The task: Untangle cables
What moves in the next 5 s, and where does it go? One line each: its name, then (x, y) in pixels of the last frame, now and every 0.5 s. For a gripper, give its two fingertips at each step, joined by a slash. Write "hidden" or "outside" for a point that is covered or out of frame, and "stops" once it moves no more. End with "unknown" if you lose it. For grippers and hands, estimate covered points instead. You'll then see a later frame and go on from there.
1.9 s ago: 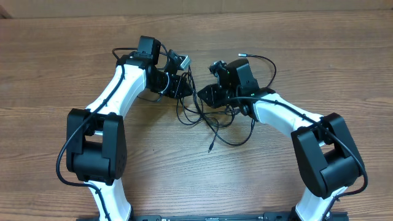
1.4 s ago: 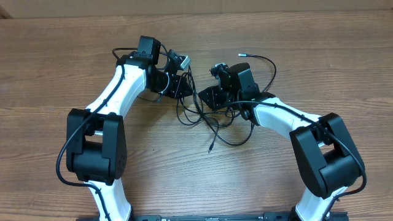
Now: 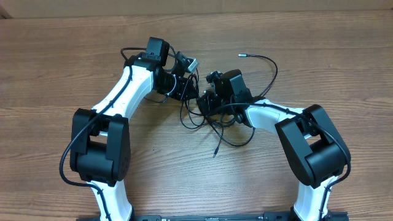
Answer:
black cable bundle: (217, 108) (214, 108) (213, 105) (213, 103) (214, 103) (216, 105) (221, 105) (213, 110) (214, 112) (215, 109) (207, 91)
robot's left gripper: (197, 95)/(197, 95) (192, 94)/(193, 94) (175, 91)/(175, 91) (172, 91)/(172, 91) (175, 91)/(175, 91) (189, 97)/(190, 97) (207, 92)/(208, 92) (205, 97)/(205, 97) (217, 97)/(217, 97) (219, 98)/(219, 98) (218, 71)/(218, 71)
robot's right gripper: (199, 102)/(202, 101) (196, 103)/(196, 103) (212, 101)/(212, 101) (229, 101)/(229, 101) (241, 108)/(248, 112) (243, 105)/(264, 112) (230, 108)/(247, 112) (219, 108)/(227, 109) (198, 118)/(210, 116) (208, 110)/(222, 113) (218, 121)/(241, 121)

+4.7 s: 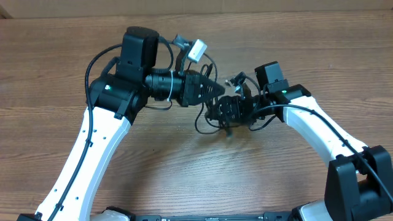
black cable bundle: (215, 106) (201, 82) (200, 89) (199, 97) (199, 103) (201, 105) (198, 107) (194, 93) (177, 83) (161, 80) (166, 80)
robot's left gripper: (223, 89)/(223, 89) (197, 63)/(197, 63) (184, 62)/(184, 62) (189, 68)/(189, 68) (212, 82)/(212, 82) (212, 79)/(212, 79) (212, 81)/(212, 81) (209, 67)/(209, 67) (187, 51)/(187, 51) (167, 41)/(167, 41) (173, 45)/(173, 45)
robot's right gripper: (208, 116)/(224, 118) (225, 119)/(250, 119) (249, 109)/(276, 113) (231, 97)/(244, 101) (220, 91)/(225, 94) (195, 109)/(202, 109) (184, 113)/(202, 111) (196, 115)/(219, 114) (209, 116)/(234, 117) (227, 112)/(254, 114) (255, 104)/(281, 113)

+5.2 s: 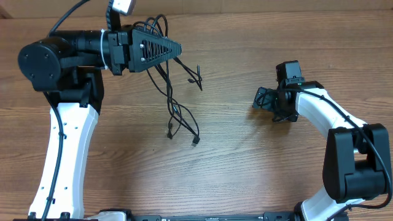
black cable bundle: (171, 80) (172, 90) (184, 86) (198, 79) (212, 72) (238, 76) (228, 89) (215, 99) (204, 108) (196, 118) (196, 118)
robot's left gripper: (178, 49)/(178, 49) (181, 58)/(181, 58) (211, 73)/(211, 73) (226, 68)/(226, 68) (233, 10)/(233, 10) (258, 16)/(258, 16) (204, 97)/(205, 97) (167, 120)/(197, 125) (143, 120)/(176, 123) (164, 97)/(197, 96) (168, 111)/(198, 108)
robot's right gripper: (256, 104)/(281, 113) (261, 104)/(286, 113) (302, 107)/(324, 126) (306, 107)/(327, 127) stops

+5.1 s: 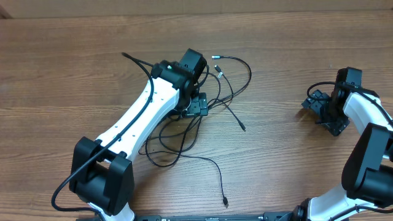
robot's left gripper: (168, 115)/(199, 111) (188, 115)/(188, 115) (169, 134)/(187, 133) (181, 111)/(199, 108) (180, 111)/(200, 108) (179, 111)/(201, 107) (179, 111)/(201, 107) (179, 111)/(202, 107) (178, 111)/(202, 107) (175, 113)/(199, 109) (170, 116)/(171, 116)

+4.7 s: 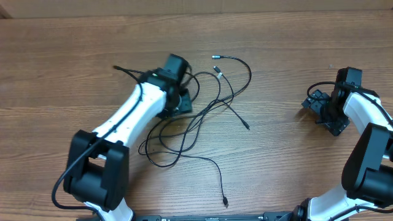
robot's left gripper: (173, 111)/(186, 108) (157, 128)/(167, 125) (166, 121)/(170, 119) (161, 134)/(174, 128) (166, 141)/(182, 134) (160, 136)/(188, 125) (162, 130)/(189, 119) stops

